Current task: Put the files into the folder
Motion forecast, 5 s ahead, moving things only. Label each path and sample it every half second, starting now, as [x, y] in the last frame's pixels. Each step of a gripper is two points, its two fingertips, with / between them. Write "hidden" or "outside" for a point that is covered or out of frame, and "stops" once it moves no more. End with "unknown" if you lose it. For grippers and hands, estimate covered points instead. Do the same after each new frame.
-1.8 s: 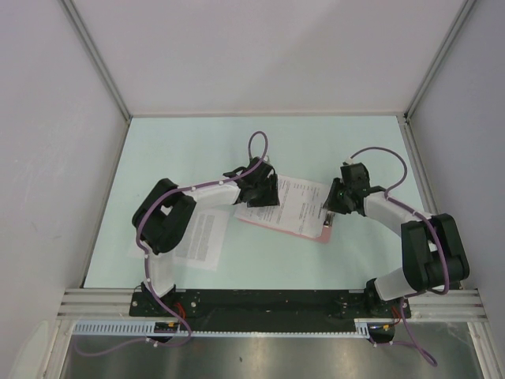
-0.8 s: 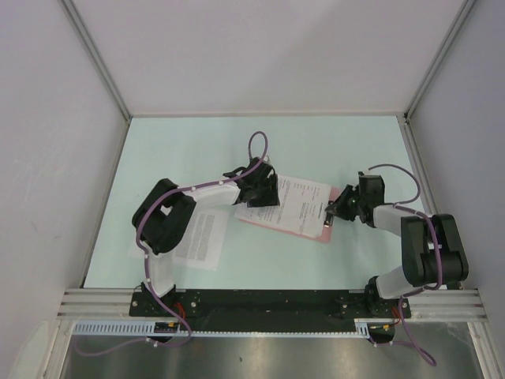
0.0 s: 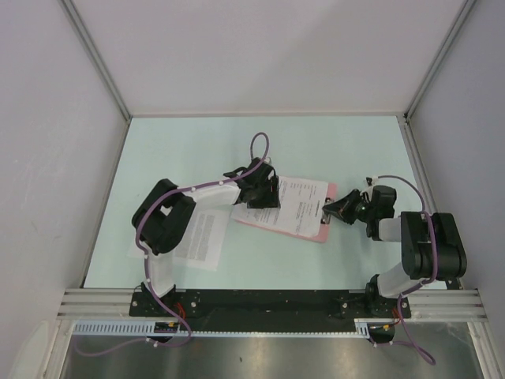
robot's left gripper: [263, 207]/[279, 207] [267, 207]/[283, 207] [280, 210]/[296, 211] [273, 210]/[294, 212] [266, 191]/[291, 197] [227, 192]/[252, 194] [237, 202]/[259, 203] [239, 200]/[260, 201] stops

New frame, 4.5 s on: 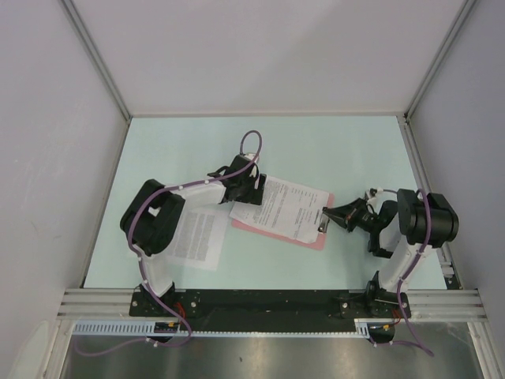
robot's left gripper: [240, 196]/[260, 200] [240, 196]/[261, 200] [240, 196]/[261, 200] [240, 197]/[261, 200] [238, 197]/[259, 200] [238, 197]/[259, 201] [239, 197]/[261, 201] [239, 197]/[261, 201] [231, 201]/[256, 204] [251, 184]/[272, 187] [275, 215]/[289, 217]

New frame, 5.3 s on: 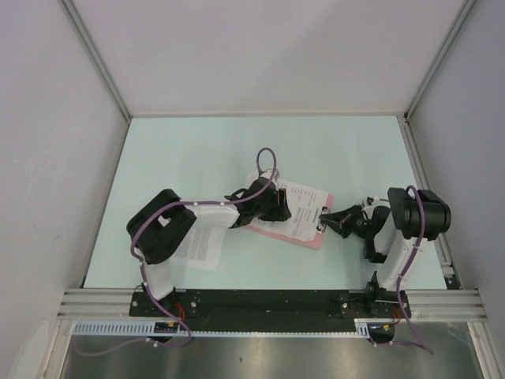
robot's left gripper: [276, 214]/[290, 215] [280, 213]/[293, 214] [283, 211]/[296, 212] [288, 210]/[302, 211] [297, 212]/[310, 214] [305, 216]/[318, 218] [307, 218]/[319, 220] [305, 223]/[319, 226] [305, 227]/[320, 231] [279, 210]/[297, 213] [286, 228]/[302, 230]
robot's right gripper: [321, 214]/[321, 214] [322, 211]/[322, 211] [326, 209]/[326, 209] [327, 208]/[327, 208] [326, 212]/[326, 212] [326, 210]/[326, 210] [323, 211]/[323, 211] [318, 214]/[318, 215] [317, 198]/[325, 204] [329, 207]/[342, 212] [333, 220]/[347, 226]

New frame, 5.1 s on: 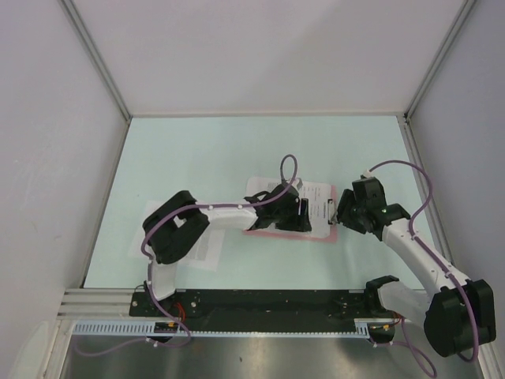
sheet with dense paragraphs: [180, 234] [180, 234] [180, 234] [180, 234] [178, 233] [175, 231] [179, 233] [191, 228] [260, 211] [281, 210] [284, 209]
robot's left gripper: [295, 227]/[311, 229] [238, 198]/[263, 196] [175, 235]/[196, 219] [175, 242]/[192, 221] [176, 242]/[191, 220] [176, 242]/[191, 221] [176, 242]/[191, 222] [171, 233]/[191, 215] [199, 203]/[222, 196] [227, 205]/[250, 201] [232, 204]/[254, 200]
robot's right gripper: [333, 219]/[347, 225] [308, 213]/[326, 217] [228, 226]/[244, 227] [212, 236]/[229, 237] [204, 237]/[220, 239] [195, 236]/[210, 237] [200, 220]/[213, 224] [213, 232]/[213, 232] [294, 201]/[294, 201] [314, 203]/[314, 203] [316, 203]/[316, 203]

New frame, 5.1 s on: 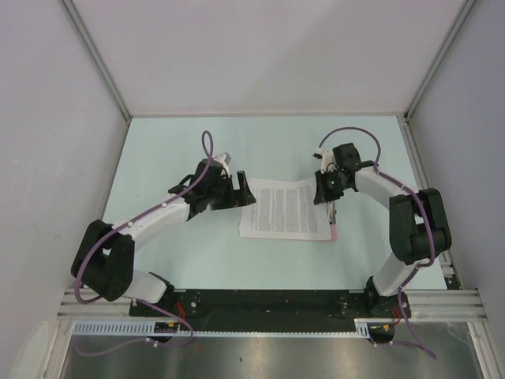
sheet with dense paragraphs: [284, 209] [282, 208] [282, 209] [282, 209] [282, 209] [282, 209] [282, 209] [278, 211] [275, 216] stops
robot's left gripper: [232, 204]/[254, 200] [232, 204]/[255, 200] [243, 204]/[266, 202] [277, 213]/[297, 213] [274, 210]/[295, 210] [270, 210]/[292, 210] [241, 198]/[264, 194] [216, 205]/[240, 197] [222, 205]/[244, 199] [242, 187]/[265, 185] [214, 220]/[237, 214]
robot's right gripper: [315, 203]/[315, 203] [312, 199]/[312, 199] [315, 198]/[329, 198] [327, 207]/[344, 208] [327, 210]/[338, 210] [328, 209]/[336, 210] [327, 210]/[338, 211] [325, 209]/[332, 209] [319, 207]/[326, 206] stops

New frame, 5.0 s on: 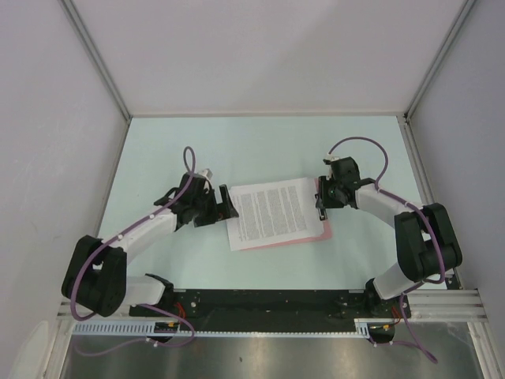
pink clipboard: [280, 214] [279, 215] [279, 216] [277, 216] [276, 216] [275, 212] [273, 208] [272, 206] [265, 203] [269, 203] [270, 203]
sheet with dense paragraphs: [274, 214] [274, 215] [273, 214] [271, 215] [270, 213] [268, 210] [268, 207] [266, 203] stops
robot's left gripper: [214, 220]/[237, 214] [229, 220]/[247, 214] [230, 220]/[245, 213] [225, 222]/[245, 215] [227, 222]/[247, 217] [212, 220]/[236, 214] [213, 215]/[236, 209] [213, 214]/[235, 209] [216, 210]/[237, 207] [221, 211]/[245, 208] [213, 212]/[238, 209]
robot's right gripper: [318, 205]/[325, 205] [317, 206]/[323, 207] [321, 207]/[321, 207] [312, 210]/[324, 210] [310, 211]/[319, 211] [312, 208]/[318, 208] [311, 205]/[317, 205] [310, 203]/[315, 204] [310, 202]/[314, 204] [313, 206]/[317, 207] [303, 204]/[319, 205]

